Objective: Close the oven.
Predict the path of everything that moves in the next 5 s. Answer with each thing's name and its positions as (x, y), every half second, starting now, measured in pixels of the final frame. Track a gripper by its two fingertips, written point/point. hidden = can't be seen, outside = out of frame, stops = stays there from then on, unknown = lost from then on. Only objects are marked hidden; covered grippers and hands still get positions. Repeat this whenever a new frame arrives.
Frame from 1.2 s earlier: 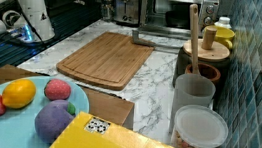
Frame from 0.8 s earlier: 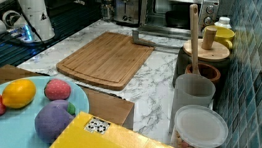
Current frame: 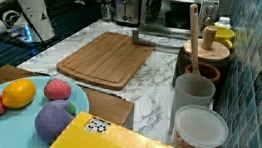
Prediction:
robot gripper: (143, 11)/(155, 20) (145, 20)/(159, 28) (148, 25)/(164, 33) (153, 26)/(169, 35) (153, 27)/(168, 36) (150, 28)/(165, 36) (148, 29)/(162, 37) (150, 32)/(160, 38) (154, 36)/(158, 39) (153, 38)/(155, 40) (148, 39)/(151, 41)

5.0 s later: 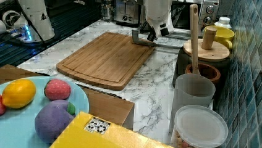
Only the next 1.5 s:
toaster oven door: (166, 36) (166, 30) (168, 23) (169, 18)
robot gripper: (148, 39)/(151, 41) (150, 28)/(153, 29) outside outside

